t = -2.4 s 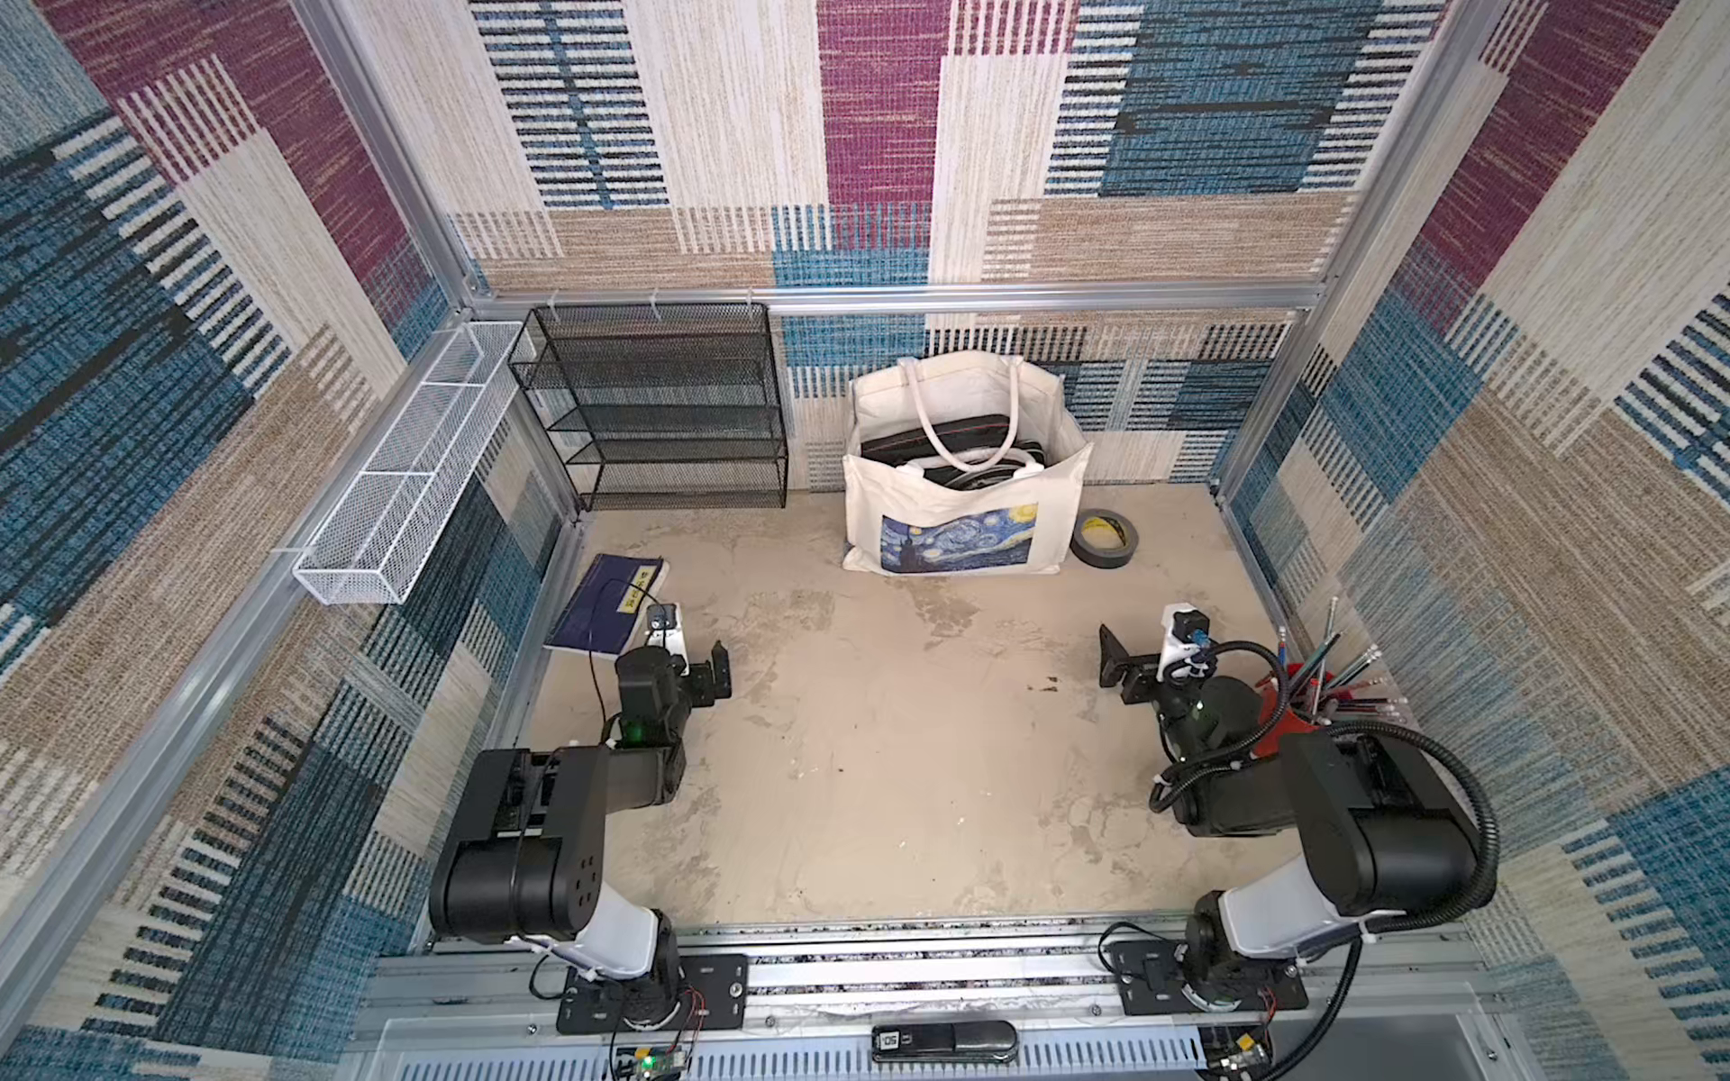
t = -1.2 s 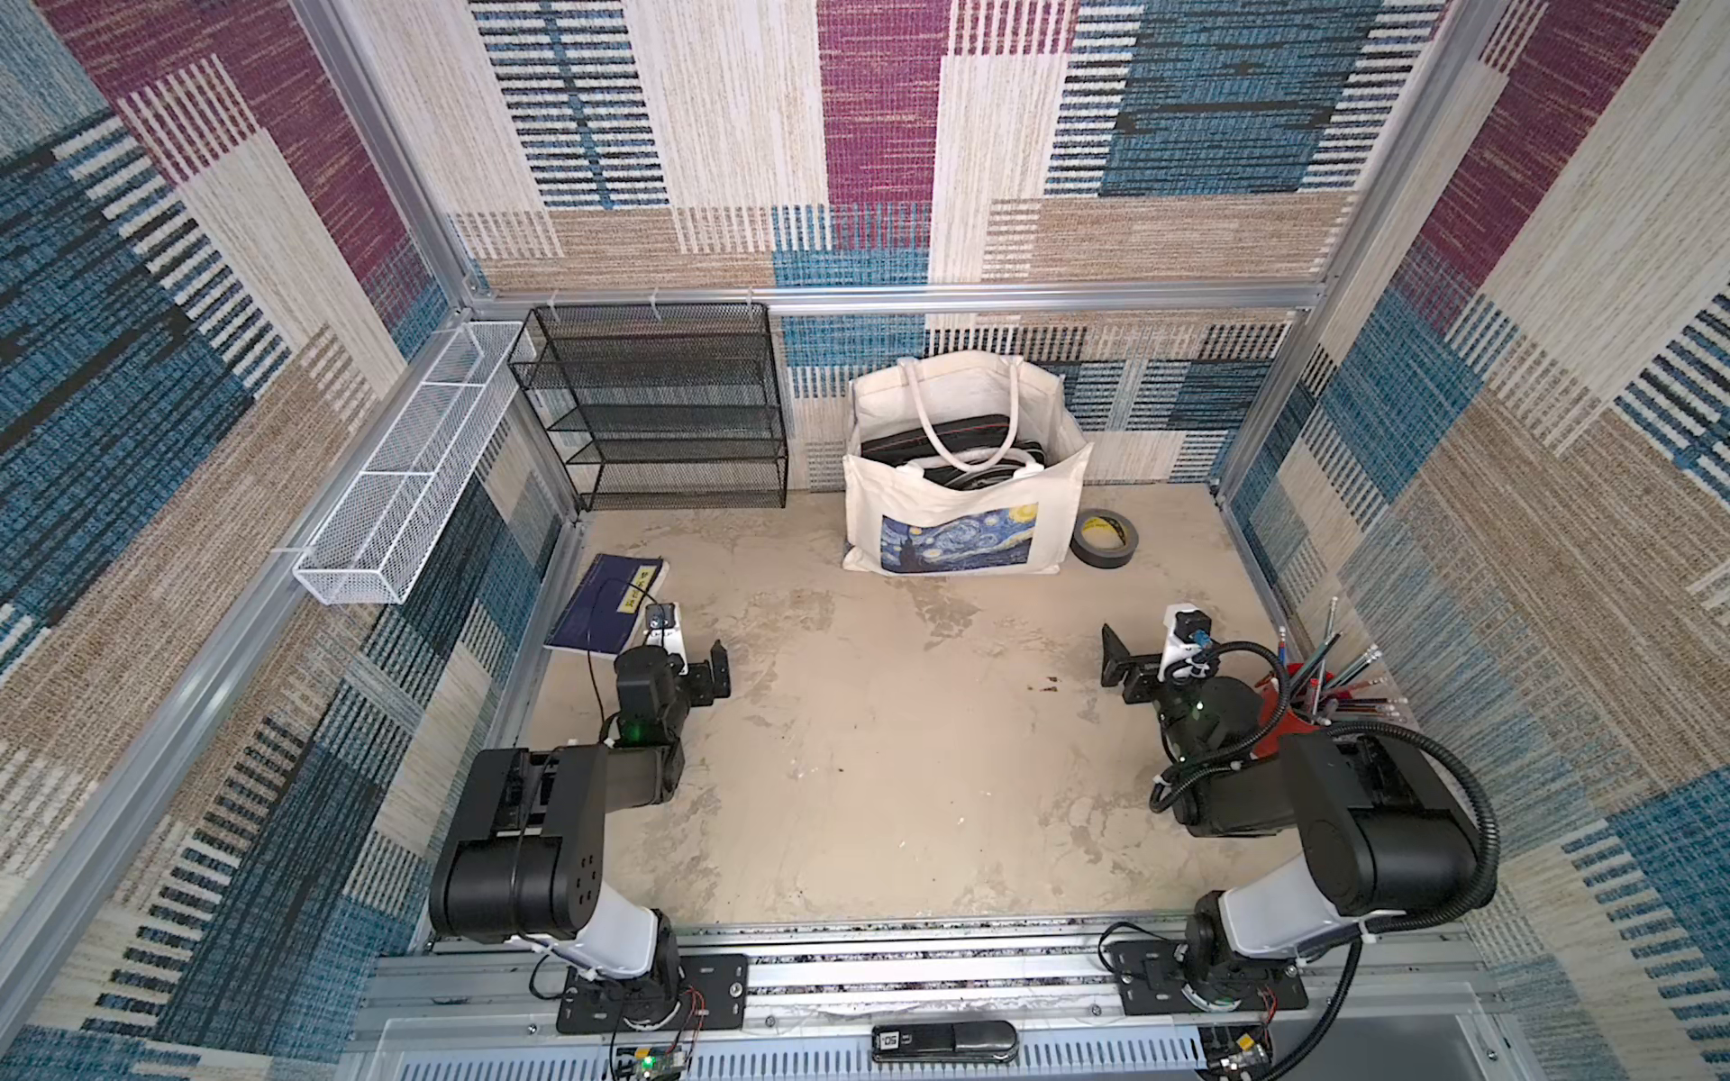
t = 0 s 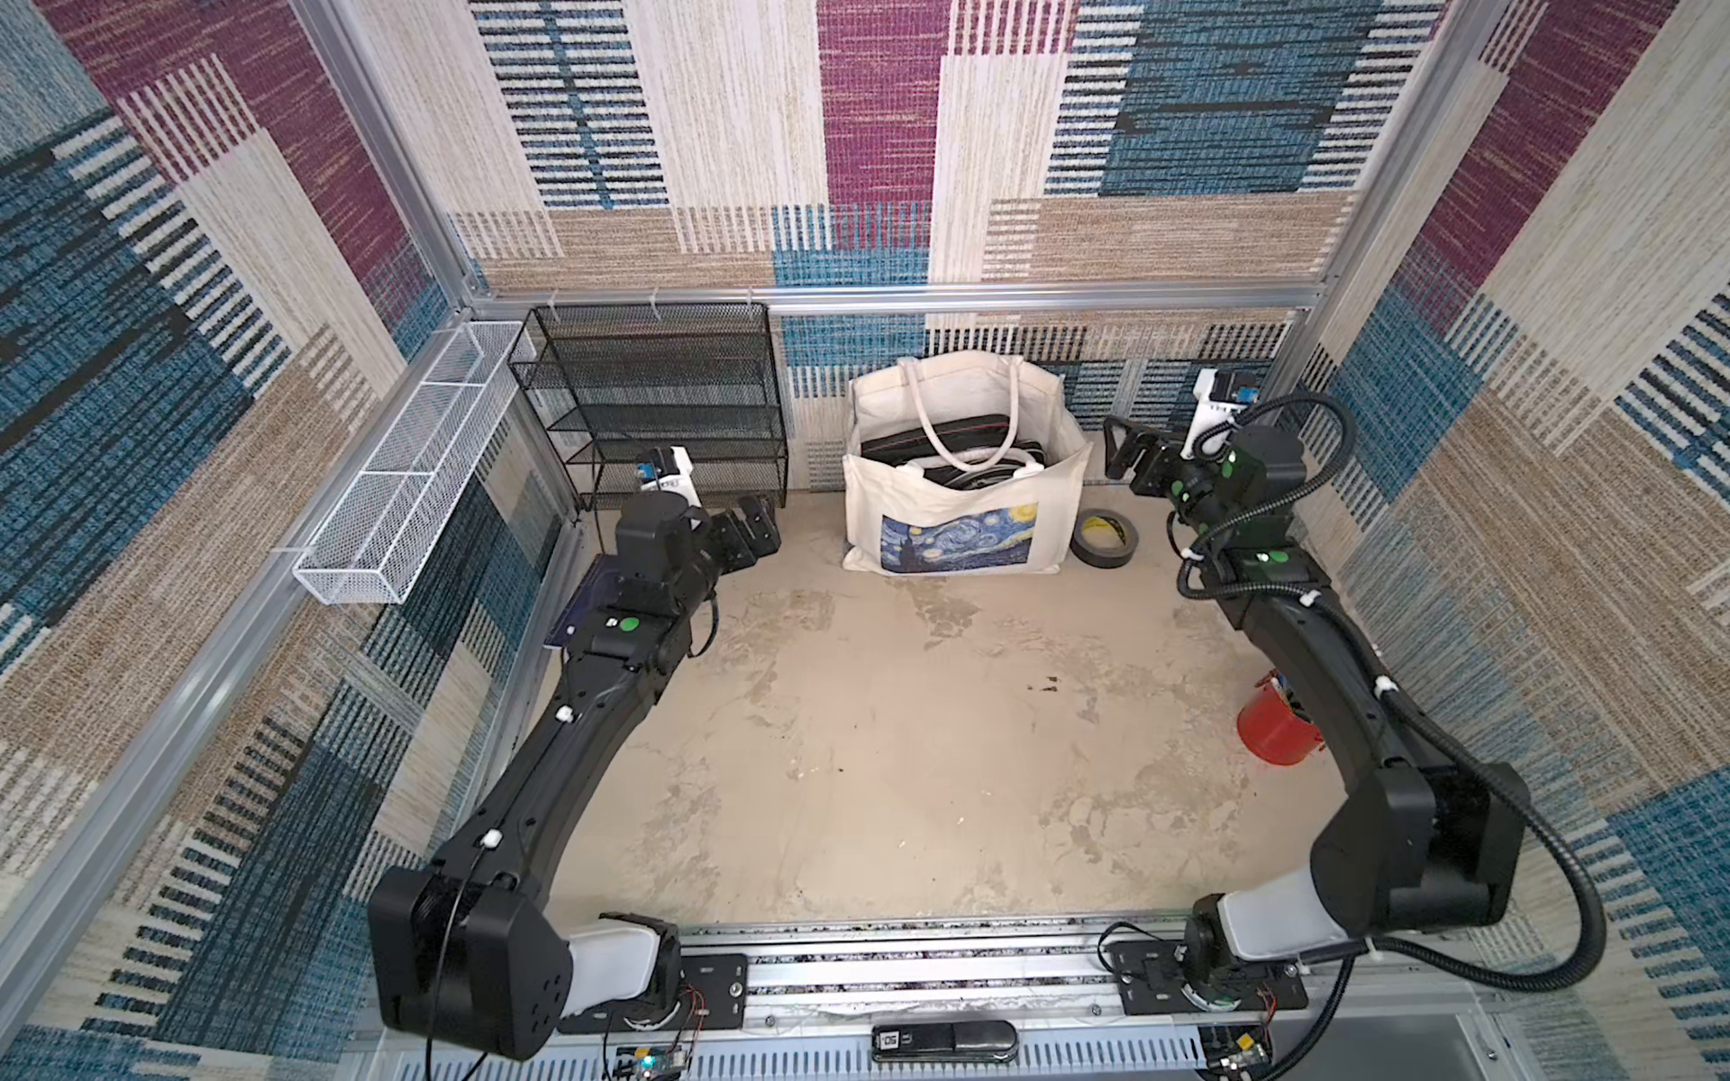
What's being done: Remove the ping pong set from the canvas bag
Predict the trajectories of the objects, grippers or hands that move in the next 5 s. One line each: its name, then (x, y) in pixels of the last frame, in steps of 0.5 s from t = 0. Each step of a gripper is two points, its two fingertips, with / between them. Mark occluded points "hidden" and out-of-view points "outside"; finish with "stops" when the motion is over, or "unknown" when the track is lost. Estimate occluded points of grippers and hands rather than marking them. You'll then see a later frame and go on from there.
canvas tote bag with Starry Night print: (962, 473) (962, 473) (957, 477) (943, 489) (928, 503) (925, 516) (894, 546) (870, 562) stops
black ping pong set case: (946, 443) (946, 443) (943, 448) (933, 459) (921, 471) (919, 482) (901, 509) (889, 525) stops
robot's left gripper: (707, 518)/(771, 496) (763, 463)/(822, 441) (762, 483)/(822, 461) (766, 534)/(821, 507) (815, 526)/(868, 494) (846, 537)/(881, 514) (821, 529)/(823, 528) (750, 527)/(791, 496) (770, 552)/(789, 537) (782, 554)/(784, 553) (783, 562)/(784, 561)
robot's right gripper: (1108, 420)/(1173, 429) (1065, 409)/(1124, 418) (1067, 441)/(1069, 441) (1033, 482)/(1037, 483) (985, 510)/(989, 510) (974, 523)/(978, 523) (915, 578)/(919, 577) (853, 521)/(921, 500) (834, 498)/(881, 491) (833, 498)/(877, 499) (848, 427)/(853, 428)

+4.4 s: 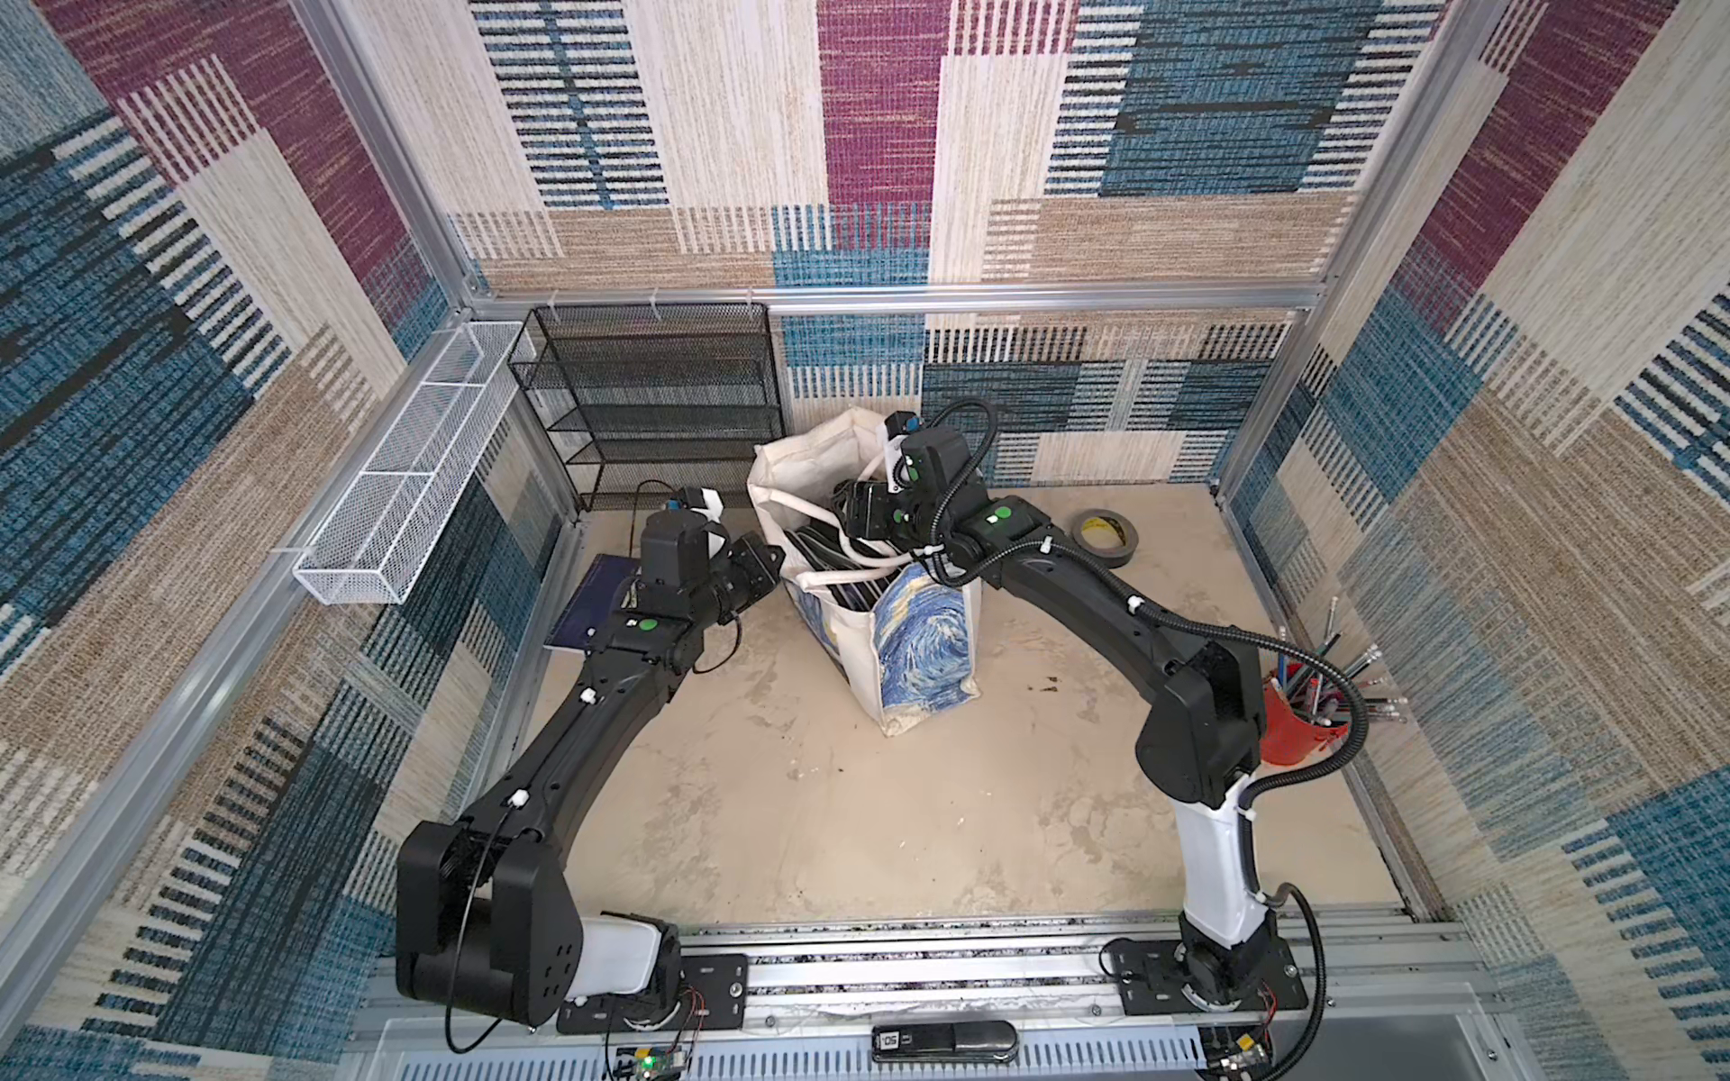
robot's left gripper: (782, 553)/(783, 552) (781, 559)/(783, 558) (774, 555)/(776, 554) (756, 553)/(757, 552) (759, 534)/(760, 533) (769, 527)/(770, 526) (773, 525)/(774, 524) (771, 535)/(772, 535) (762, 533)/(763, 533) (763, 518)/(764, 517) (765, 510)/(767, 509)
robot's right gripper: (833, 502)/(878, 503) (838, 453)/(843, 453) (991, 435)/(1005, 441) (982, 456)/(1025, 465) (852, 474)/(904, 446) (847, 542)/(896, 513) (848, 539)/(849, 538) (890, 461)/(895, 459) (1021, 447)/(1028, 447) (1030, 460)/(1090, 463) (960, 494)/(1001, 487)

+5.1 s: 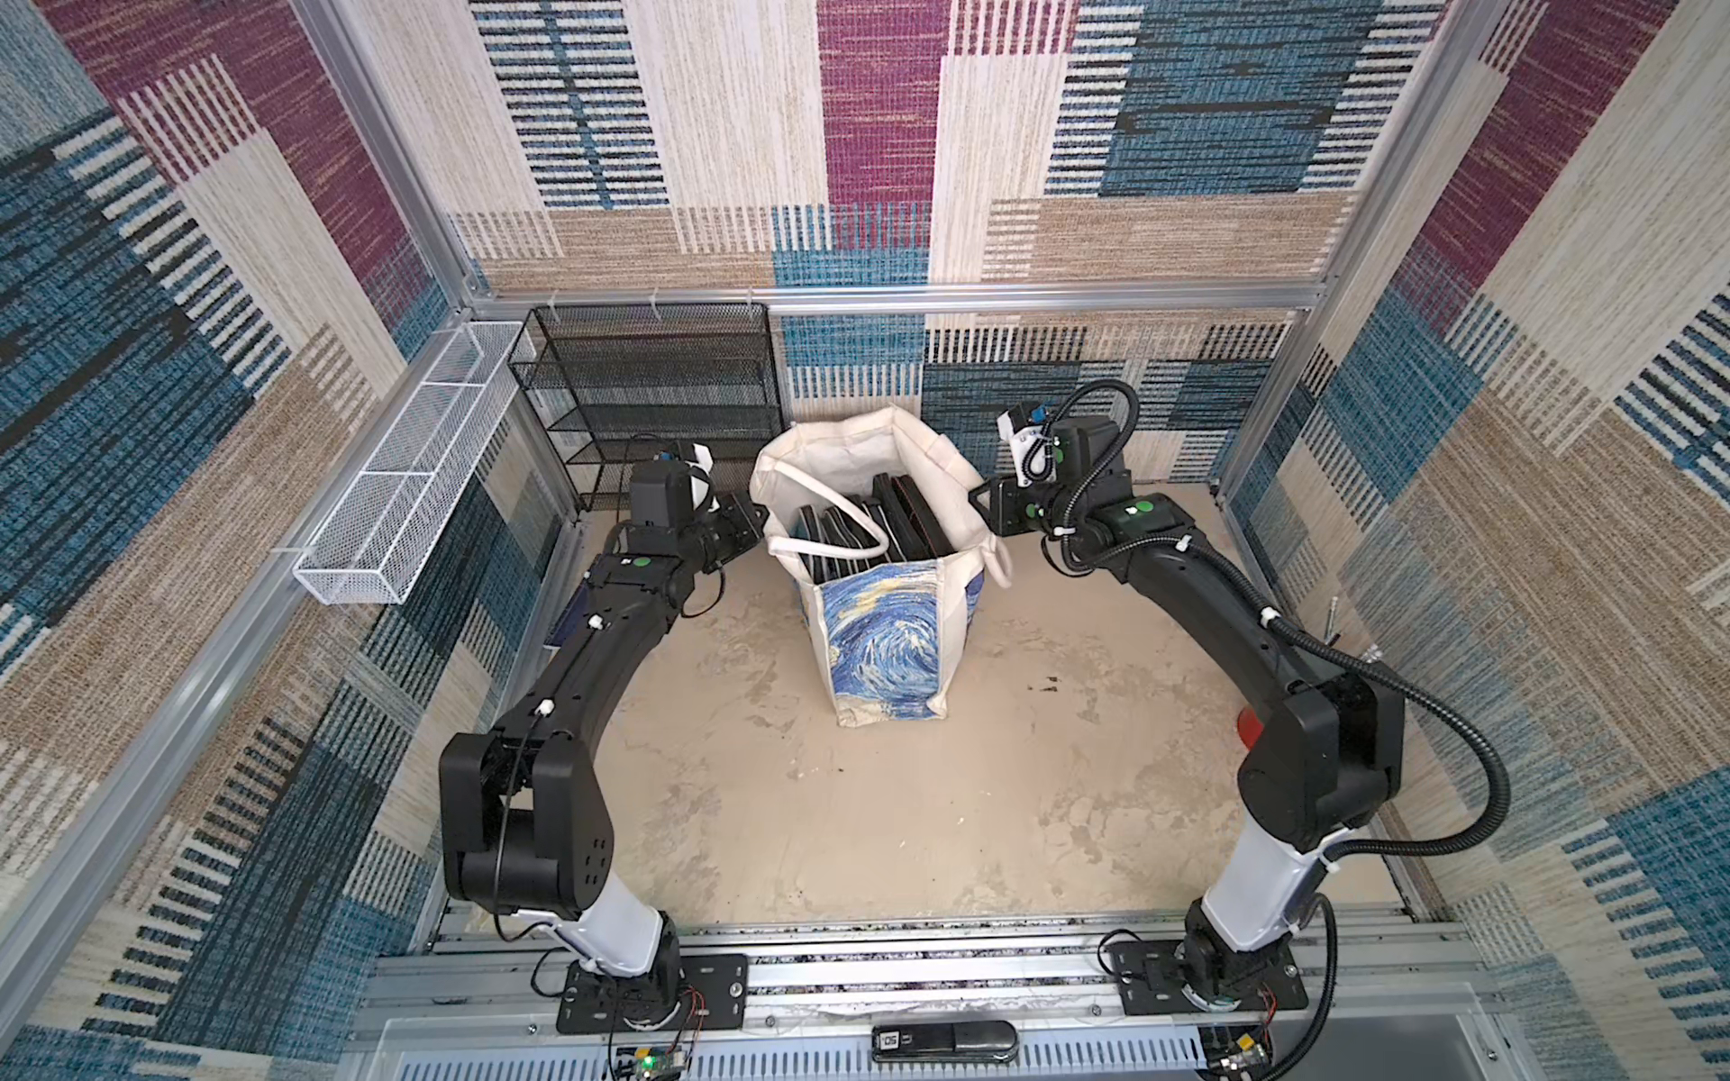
robot's left gripper: (764, 509)/(765, 508) (774, 475)/(838, 455) (809, 516)/(861, 510) (814, 515)/(859, 508) (826, 513)/(847, 507) (826, 468)/(827, 468) (701, 487)/(702, 486) (790, 471)/(843, 474) (812, 539)/(861, 558) (827, 518)/(872, 547) (845, 560)/(846, 561)
robot's right gripper: (969, 497)/(989, 494) (954, 515)/(956, 515) (952, 525)/(954, 525) (946, 532)/(948, 531) (938, 537)/(940, 536) (931, 546)/(933, 546) (927, 548)/(929, 547) (921, 553)/(923, 553) stops

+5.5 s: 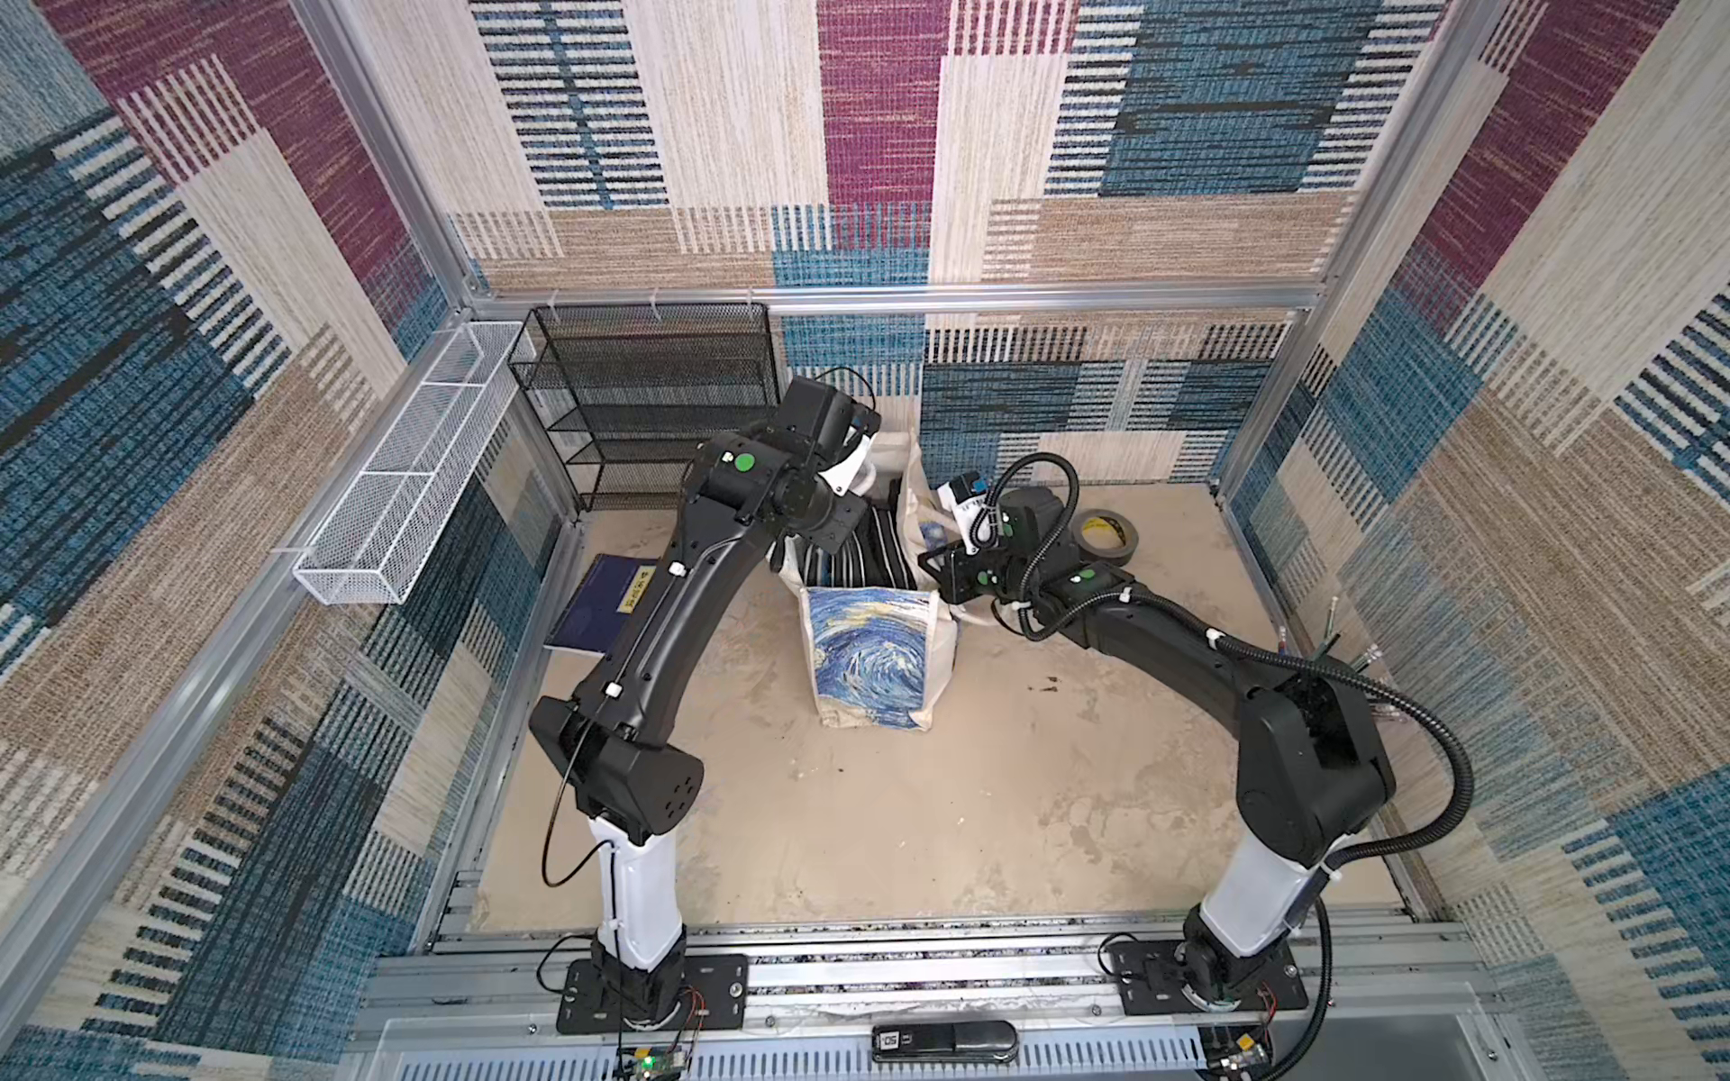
canvas tote bag with Starry Night print: (868, 565) (859, 567) (855, 570) (853, 571) (852, 572) (848, 573) (833, 574) (817, 575) (809, 580) stops
black ping pong set case: (900, 543) (900, 543) (902, 550) (905, 550) (909, 548) (906, 546) (882, 547) (858, 548) (847, 553) stops
robot's left gripper: (825, 511)/(829, 513) (682, 512)/(687, 512) (657, 568)/(681, 564) (686, 561)/(755, 538) (747, 555)/(782, 539) (722, 529)/(725, 528) (735, 522)/(737, 521) (744, 535)/(746, 534) (736, 566)/(738, 564) (722, 609)/(724, 607) (725, 609)/(727, 608)
robot's right gripper: (918, 563)/(919, 562) (921, 561)/(922, 561) (933, 552)/(935, 552) (938, 550)/(940, 550) (940, 544)/(942, 544) (952, 540)/(953, 540) (932, 530)/(979, 519) (826, 567)/(828, 566) (793, 685)/(795, 683) (781, 671)/(803, 656) (791, 577)/(825, 560)

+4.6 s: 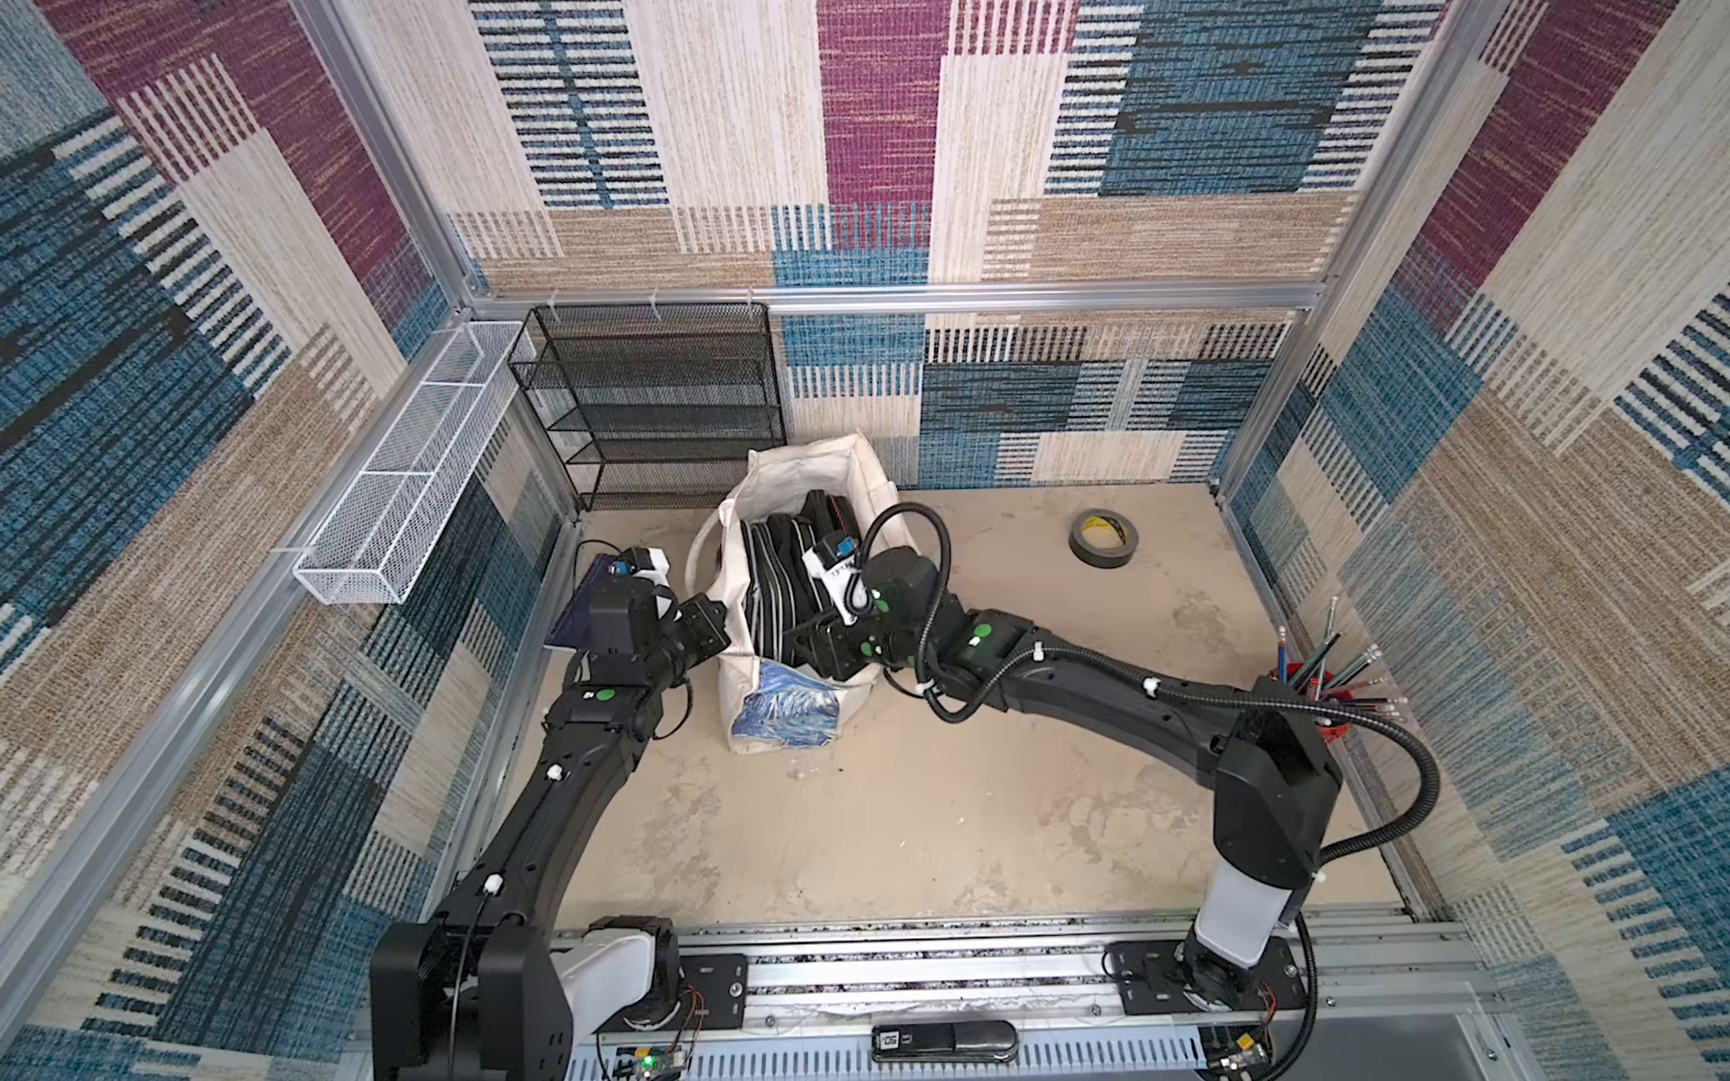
robot's right gripper: (787, 639)/(817, 620) (786, 569)/(821, 553) (824, 541)/(853, 530) (850, 525)/(878, 514) (851, 506)/(885, 491) (826, 528)/(860, 512) (843, 525)/(876, 513) (862, 513)/(901, 498) (829, 518)/(856, 505) (847, 518)/(874, 507) (844, 527)/(870, 516)

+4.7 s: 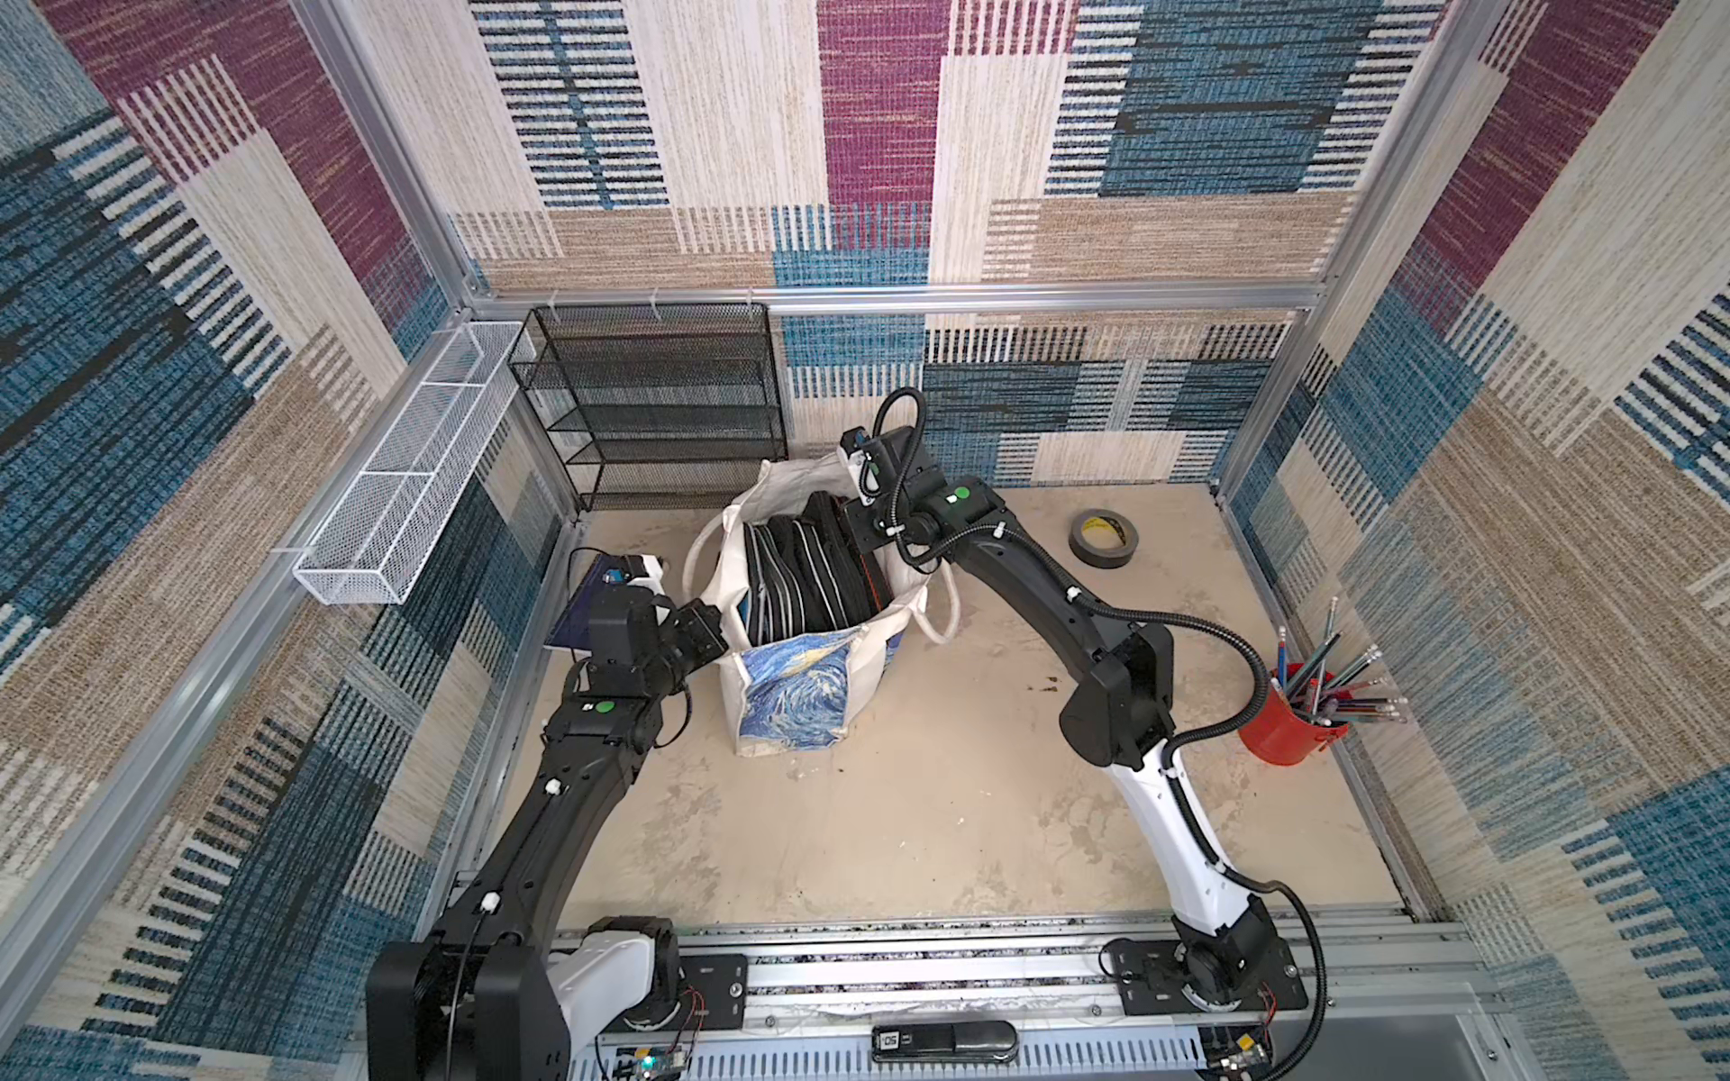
robot's right gripper: (844, 522)/(870, 511) (844, 533)/(870, 522) (845, 544)/(868, 533) (840, 543)/(844, 542) (834, 546)/(838, 544) (825, 539)/(829, 537) stops

